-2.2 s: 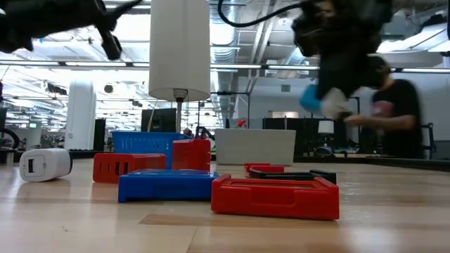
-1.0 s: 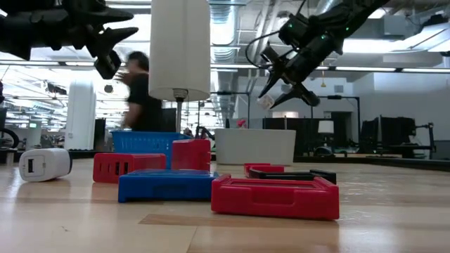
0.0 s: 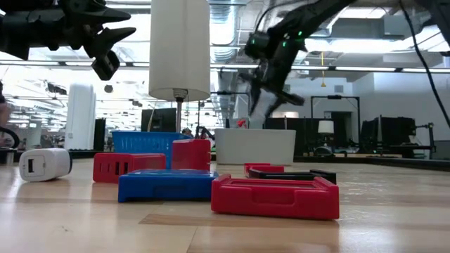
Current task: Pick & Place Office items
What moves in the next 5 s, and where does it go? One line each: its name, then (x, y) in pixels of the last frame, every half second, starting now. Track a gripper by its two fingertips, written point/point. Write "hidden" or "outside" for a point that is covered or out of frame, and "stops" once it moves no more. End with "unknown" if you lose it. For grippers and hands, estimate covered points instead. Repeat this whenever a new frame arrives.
small white charger: (257, 121) (263, 129) (264, 129) hidden hidden hidden hidden hidden hidden hidden hidden
robot's left gripper: (135, 28)/(130, 18) (135, 30)/(130, 19) (135, 30)/(130, 19) (135, 30)/(130, 19) (133, 33)/(128, 22) outside outside outside (23, 76)/(40, 69) (12, 108)/(59, 98) (18, 142)/(61, 135)
robot's right gripper: (251, 115)/(260, 120) (256, 127)/(266, 130) (257, 126)/(268, 130) (252, 125)/(264, 129) (243, 76)/(253, 83) (246, 40)/(258, 50) (264, 13)/(276, 27) outside outside outside outside

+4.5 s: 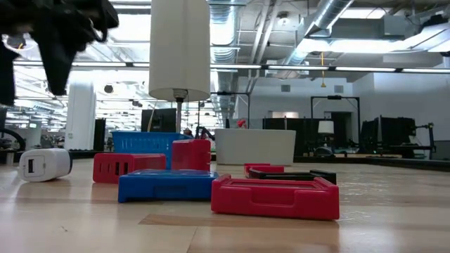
white single-port USB charger: (46, 164) (46, 164) (46, 164) (43, 165) (60, 142) hidden hidden hidden hidden hidden hidden
robot's left gripper: (12, 108)/(59, 98) (18, 142)/(61, 135) (24, 161)/(65, 154) (29, 173)/(65, 167) (40, 164)/(64, 158) outside outside outside outside outside outside

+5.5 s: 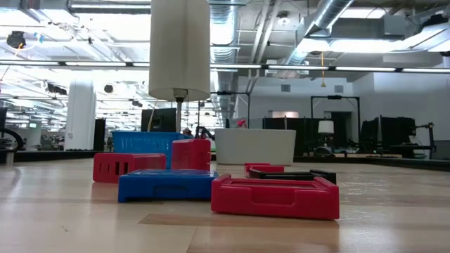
white single-port USB charger: hidden hidden hidden hidden hidden hidden hidden (258, 74) (262, 109) (259, 122) (258, 126)
robot's left gripper: outside outside outside outside outside outside outside (71, 2)/outside (61, 11)/outside (63, 4)/outside (63, 2)/outside
robot's right gripper: outside outside outside outside outside outside outside (248, 75)/(256, 80) (256, 101)/(263, 104) (255, 120)/(262, 123) (253, 120)/(264, 124)

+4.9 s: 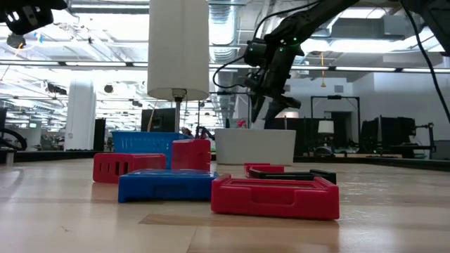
red charger with prongs: (191, 157) (191, 157) (191, 157) (191, 157) (191, 157) (191, 157) (191, 157) (191, 157) (191, 157) (171, 165) (171, 165)
red four-port USB charger: (129, 168) (129, 168) (129, 168) (129, 168) (129, 168) (129, 168) (129, 168) (129, 168) (129, 168) (115, 169) (115, 169)
robot's left gripper: (63, 3)/outside (63, 3)/outside (74, 28)/(70, 18) (76, 24)/(72, 14) (67, 9)/outside (47, 7)/outside (56, 22)/(50, 9) (56, 22)/(50, 9) (54, 19)/(47, 5) stops
robot's right gripper: (253, 120)/(263, 123) (254, 110)/(266, 114) (271, 54)/(278, 63) outside/(296, 4) outside outside/(273, 36) (208, 65)/(229, 83) (189, 110)/(216, 123) (171, 131)/(200, 143) (179, 153)/(206, 161) (182, 148)/(209, 155)

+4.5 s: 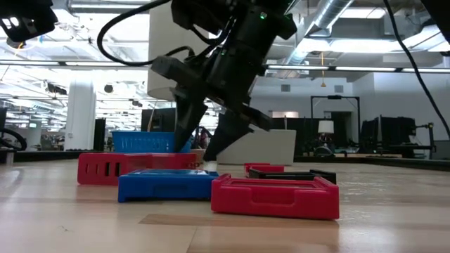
red charger with prongs: (171, 165) (171, 165) (171, 165) (170, 165) (190, 165) (217, 165) (217, 165) (217, 165) (217, 165) (221, 165) (237, 122)
robot's left gripper: (54, 18)/(48, 4) (54, 18)/(48, 4) (54, 18)/(48, 4) (54, 18)/(48, 4) (54, 18)/(48, 4) (59, 18)/(53, 5) (60, 17)/(54, 3) (60, 14)/outside outside outside outside
robot's right gripper: (179, 153)/(206, 161) (182, 148)/(209, 155) (183, 147)/(209, 154) (185, 152)/(210, 158) (228, 169)/(249, 166) (198, 117)/(223, 129) (203, 124)/(227, 133) (198, 112)/(224, 125) (201, 146)/(237, 155) (205, 178)/(244, 180) (233, 162)/(250, 164)

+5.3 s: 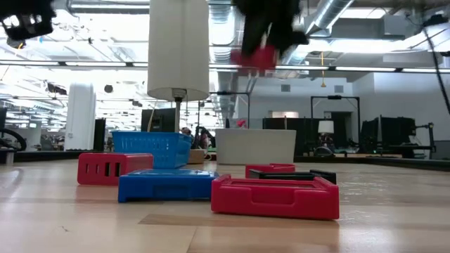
red charger with prongs: (254, 58) (259, 81) (265, 104) (271, 126) (271, 129) hidden hidden hidden hidden hidden hidden
robot's left gripper: (53, 14)/outside (24, 45)/(20, 30) (33, 43)/(30, 26) (38, 40)/(34, 23) (38, 40)/(35, 23) (38, 40)/(35, 23) (30, 40)/(25, 22) outside (42, 90)/(47, 58) (86, 142)/(117, 99) (120, 29)/outside
robot's right gripper: (247, 66)/(261, 77) (253, 61)/(267, 70) (263, 107)/(277, 113) (256, 126)/(271, 130) (260, 127)/(275, 131) (254, 125)/(272, 130) (259, 84)/(275, 93) (267, 20)/(282, 39) outside/(299, 15) outside outside

